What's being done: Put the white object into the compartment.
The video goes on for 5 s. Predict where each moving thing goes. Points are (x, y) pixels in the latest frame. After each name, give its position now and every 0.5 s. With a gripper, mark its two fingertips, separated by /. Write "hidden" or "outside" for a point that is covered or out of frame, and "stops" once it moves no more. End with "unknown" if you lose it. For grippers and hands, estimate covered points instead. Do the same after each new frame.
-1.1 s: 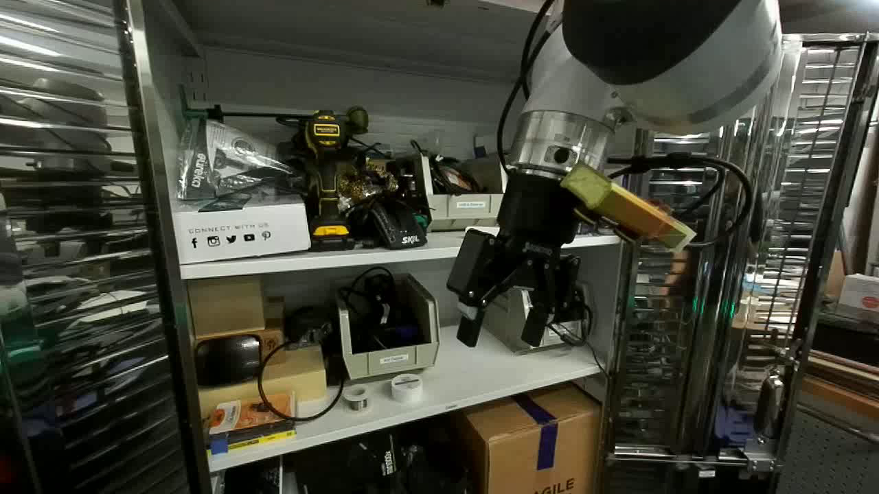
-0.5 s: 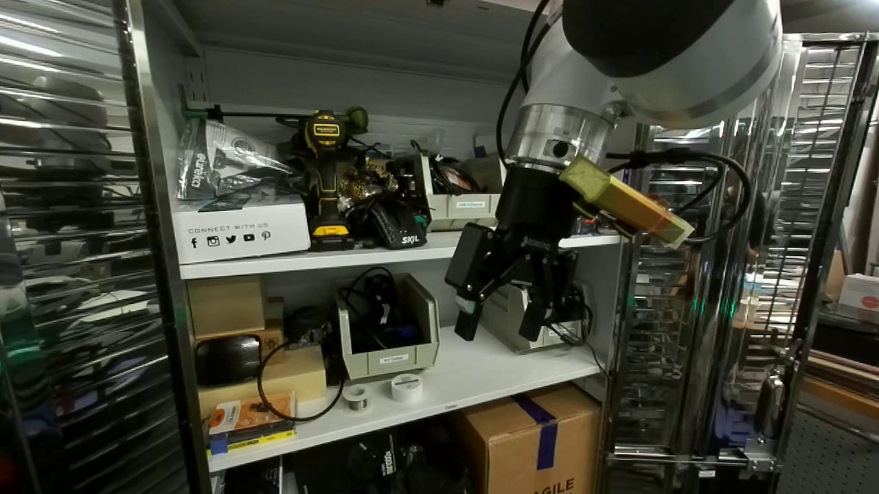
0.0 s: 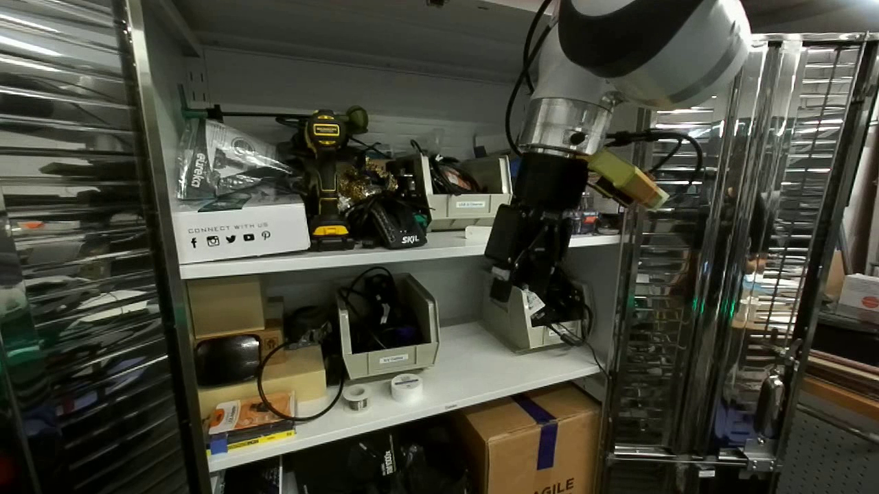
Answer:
small white plastic block: (486, 235) (486, 235) (486, 235) (486, 235) (486, 235) (489, 234) (486, 232) (454, 226) (455, 207) (465, 185) (474, 162)
gripper: (534, 292)/(500, 299) (502, 262)/(491, 273) (489, 229)/(488, 247) (497, 213)/(494, 230) (487, 231)/(482, 246) (483, 236)/(481, 242) (488, 240)/(487, 242) (451, 226)/(447, 230) (456, 217)/(449, 220) (496, 179)/(488, 180) (479, 159)/(471, 158)

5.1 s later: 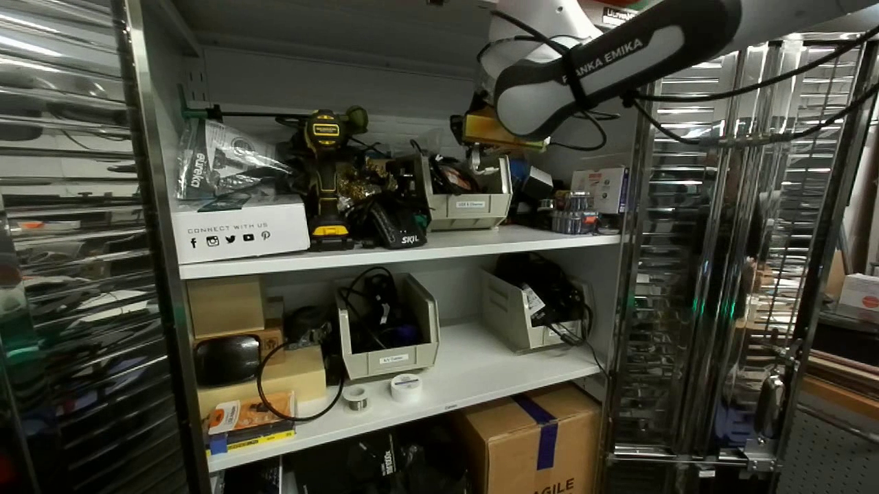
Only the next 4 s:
small white plastic block: (475, 159) (476, 171) (476, 182) (477, 186) (478, 185) (478, 185) (478, 185) hidden (478, 185)
gripper: (477, 156)/(469, 155) (479, 135)/(471, 133) (483, 138)/(464, 135) (483, 123)/(447, 116) (446, 133)/(407, 124) (426, 175)/(383, 169) (439, 225)/(390, 220) (542, 247)/(478, 251) (633, 217)/(559, 220)

